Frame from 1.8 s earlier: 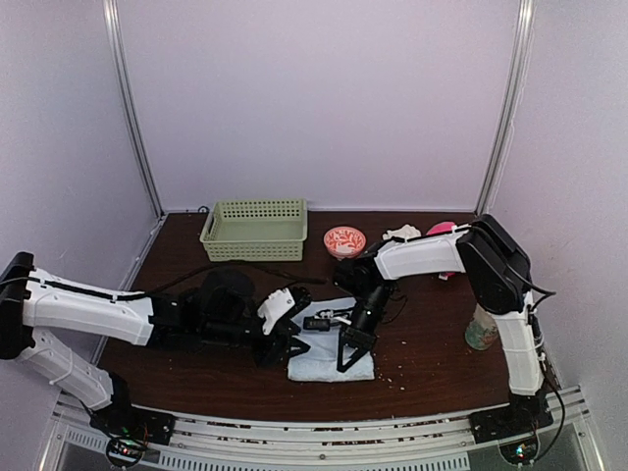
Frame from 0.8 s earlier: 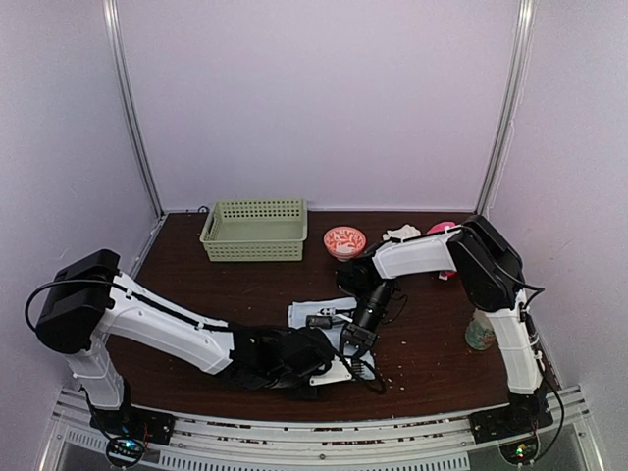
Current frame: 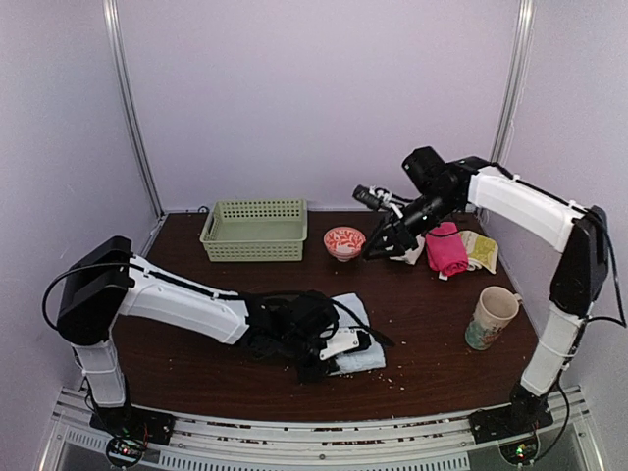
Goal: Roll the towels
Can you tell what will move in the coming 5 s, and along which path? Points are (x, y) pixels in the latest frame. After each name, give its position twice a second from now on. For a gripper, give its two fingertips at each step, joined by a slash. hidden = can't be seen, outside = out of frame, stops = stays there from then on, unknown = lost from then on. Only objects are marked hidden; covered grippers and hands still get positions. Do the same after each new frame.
light blue towel: (341, 337) (343, 336) (343, 336) (340, 337) (338, 338) (338, 343) (338, 348) stops
robot's left gripper: (335, 363)/(336, 369) (339, 359)/(340, 361) (339, 362)/(340, 363) (338, 360)/(341, 362) (312, 338)/(320, 345) (299, 307)/(310, 324) (331, 353)/(334, 375) (338, 359)/(341, 379) (342, 364)/(343, 373) (342, 367)/(343, 375) (338, 363)/(339, 369)
robot's right gripper: (363, 259)/(363, 252) (371, 299)/(368, 285) (367, 370)/(361, 350) (355, 363)/(352, 348) (347, 363)/(346, 358) (346, 367)/(346, 365) (350, 368)/(350, 367) (351, 368)/(351, 368) (356, 347)/(356, 345) (360, 335)/(361, 333) (354, 331)/(355, 329)

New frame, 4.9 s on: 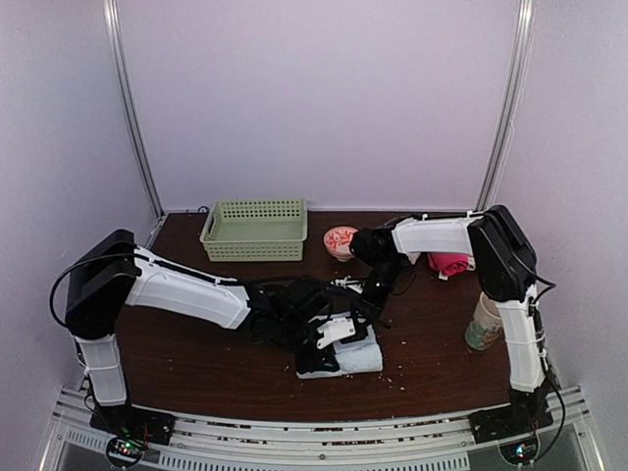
light blue towel: (339, 348) (346, 348) (350, 348) (350, 349) (345, 348) (338, 347) (339, 352) (344, 353) (353, 354) (360, 350) (360, 346)
robot's left gripper: (336, 363)/(337, 369) (345, 362)/(346, 366) (348, 362)/(350, 365) (348, 364)/(350, 367) (337, 356)/(342, 365) (310, 317)/(319, 336) (337, 355)/(338, 379) (345, 365)/(344, 378) (349, 366)/(349, 376) (359, 357)/(360, 362) (357, 357)/(359, 360)
robot's right gripper: (355, 332)/(356, 330) (362, 247)/(364, 241) (387, 351)/(379, 333) (374, 366)/(370, 345) (361, 365)/(360, 360) (357, 364)/(356, 360) (360, 370)/(360, 369) (365, 372)/(364, 371) (367, 290)/(366, 283) (387, 286)/(381, 267) (385, 357)/(381, 336)

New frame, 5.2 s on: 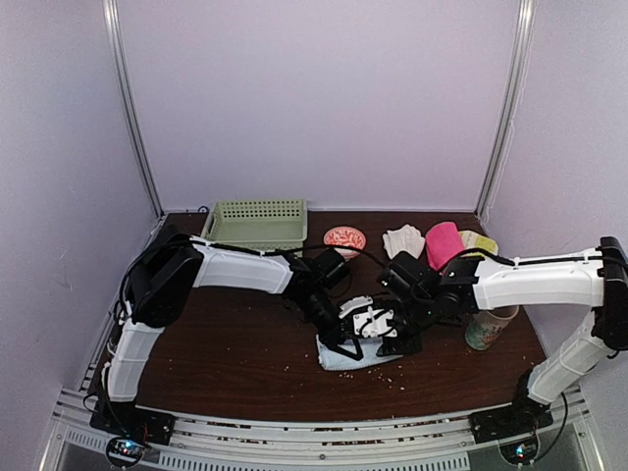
light blue towel: (360, 346) (353, 346) (343, 344) (342, 344) (342, 345) (342, 345) (342, 343) (342, 339) (341, 341) (339, 345) (329, 352)
robot's left gripper: (357, 357)/(359, 360) (348, 352)/(353, 361) (309, 328)/(322, 343) (316, 303)/(327, 326) (351, 342)/(351, 371) (349, 342)/(348, 362) (346, 346)/(348, 360) (345, 337)/(348, 345) (346, 342)/(349, 346) (345, 344)/(348, 350) (325, 343)/(332, 350)
robot's right gripper: (378, 354)/(376, 333) (371, 355)/(370, 349) (359, 352)/(359, 348) (360, 350)/(359, 349) (360, 351)/(360, 350) (361, 351)/(361, 350) (375, 258)/(375, 248) (381, 315)/(377, 300) (371, 342)/(367, 320) (362, 349)/(358, 330) (351, 347)/(349, 340)

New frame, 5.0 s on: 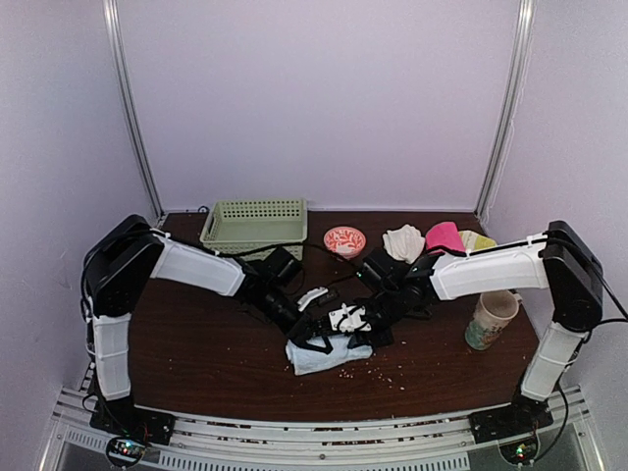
light blue towel: (328, 352) (330, 344) (333, 349) (333, 349) (333, 345) (334, 344) (326, 305) (294, 249) (255, 201) (243, 199) (235, 206)
robot's left gripper: (321, 343)/(330, 350) (278, 310)/(295, 322) (307, 315)/(320, 343) (332, 341)/(334, 369) (335, 340)/(335, 363) (334, 342)/(334, 353) (327, 301)/(331, 311) (298, 232)/(306, 237) (250, 200)/(258, 201) (230, 200)/(238, 201) (233, 203)/(241, 204)
robot's right gripper: (351, 347)/(349, 340) (351, 343)/(350, 339) (353, 348)/(353, 347) (353, 348)/(353, 348) (353, 347)/(353, 348) (358, 334)/(360, 334) (395, 270)/(397, 261) (397, 294)/(398, 282) stops

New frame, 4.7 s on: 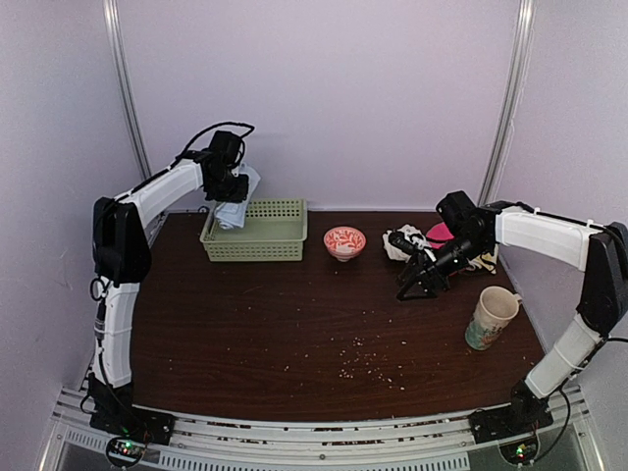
light blue towel: (237, 198) (233, 214) (228, 222) stops
robot's left gripper: (233, 196)/(241, 196) (230, 213)/(238, 213) (223, 227)/(231, 227) (221, 230)/(234, 229) (220, 230)/(235, 229) (219, 225)/(237, 225) (218, 220)/(237, 221) (210, 172)/(237, 175) (238, 193)/(270, 214) (173, 185)/(213, 194) (199, 198)/(227, 210)
robot's right gripper: (398, 297)/(398, 283) (399, 298)/(398, 284) (399, 301)/(399, 287) (400, 303)/(399, 290) (401, 305)/(399, 291) (401, 306)/(400, 293) (401, 308)/(400, 295) (401, 258)/(408, 245) (403, 217)/(415, 208) (389, 252)/(396, 244) (399, 261)/(404, 254)

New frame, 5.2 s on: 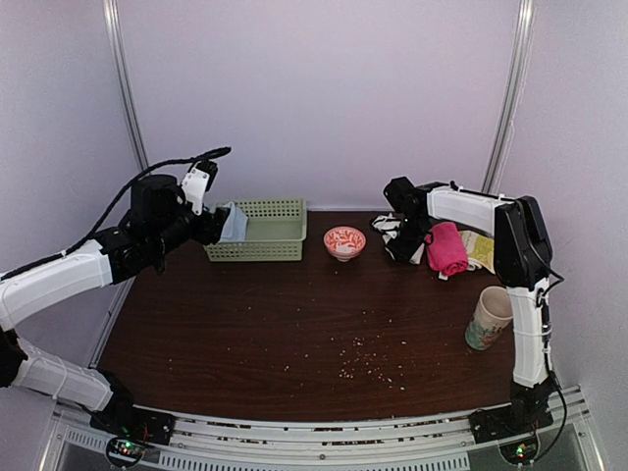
white towel: (403, 244) (403, 244) (404, 245) (404, 245) (386, 246) (356, 311) (363, 310) (371, 316) (371, 317) (365, 319) (329, 325)
robot's left gripper: (200, 198)/(228, 210) (204, 201)/(230, 213) (205, 200)/(231, 212) (205, 200)/(231, 213) (204, 202)/(231, 214) (207, 201)/(231, 211) (283, 291)/(291, 303) (298, 345)/(305, 357) (317, 349)/(324, 358) (314, 353)/(315, 354) (244, 323)/(247, 325)
robot's right gripper: (398, 259)/(403, 252) (404, 258)/(410, 250) (405, 263)/(411, 255) (411, 259)/(411, 259) (390, 164)/(390, 164) (379, 221)/(379, 221) (404, 218)/(404, 218) (423, 234)/(423, 234) (422, 238)/(423, 237) (422, 238)/(422, 238) (415, 264)/(420, 263)

